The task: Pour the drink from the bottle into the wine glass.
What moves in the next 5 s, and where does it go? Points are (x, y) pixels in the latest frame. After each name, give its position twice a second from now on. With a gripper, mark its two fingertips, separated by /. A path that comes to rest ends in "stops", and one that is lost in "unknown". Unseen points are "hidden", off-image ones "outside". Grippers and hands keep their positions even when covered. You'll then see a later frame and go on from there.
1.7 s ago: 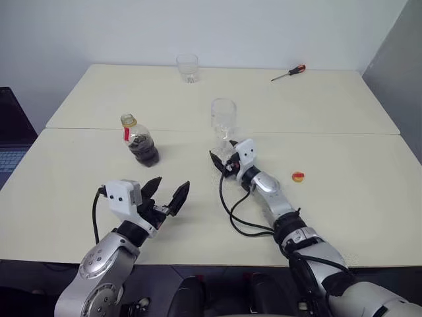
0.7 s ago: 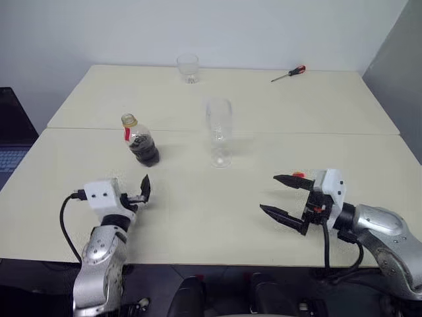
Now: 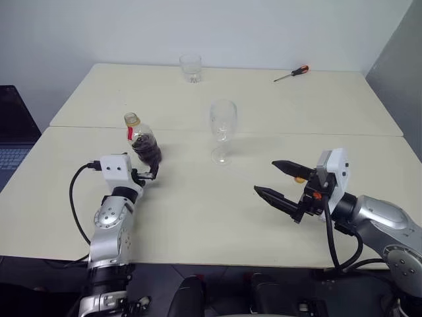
plastic bottle of dark drink: (141, 141) (141, 141) (141, 141) (143, 128) (171, 104) (177, 92) (176, 84) (177, 76) (180, 72) (182, 67) (183, 61)
left gripper: (126, 153)/(157, 155) (127, 144)/(157, 145) (129, 134)/(156, 134) (133, 123)/(157, 125) (163, 97)/(186, 108) (172, 82)/(188, 100) (174, 71)/(182, 94) (176, 63)/(178, 87) (184, 60)/(179, 82) (188, 56)/(179, 78) (189, 50)/(179, 72)
right gripper: (254, 187)/(272, 162) (253, 184)/(272, 160) (253, 182)/(272, 158) (249, 171)/(269, 147) (234, 146)/(253, 124) (229, 136)/(249, 115) (228, 132)/(249, 111) (228, 131)/(250, 109) (228, 130)/(251, 109) stops

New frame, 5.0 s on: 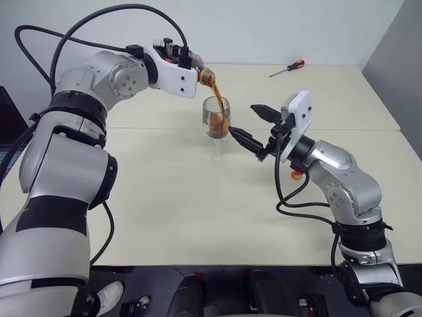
plastic bottle of dark drink: (183, 61) (182, 60) (182, 60) (183, 61) (183, 62) (184, 63) (185, 65) (174, 75) (153, 105) (133, 139) (131, 141)
left gripper: (189, 50)/(179, 72) (188, 50)/(179, 72) (188, 50)/(178, 72) (188, 50)/(179, 72) (188, 51)/(179, 73) (187, 51)/(181, 74) (179, 52)/(190, 76) (163, 68)/(184, 80) (141, 101)/(166, 103) (121, 134)/(147, 134) (117, 143)/(147, 144)
right gripper: (228, 127)/(250, 106) (229, 127)/(250, 107) (230, 127)/(251, 106) (230, 127)/(251, 106) (230, 127)/(251, 106) (230, 127)/(251, 106) (231, 127)/(252, 106) (230, 149)/(250, 125) (233, 173)/(251, 146) (236, 181)/(256, 155) (240, 178)/(260, 153)

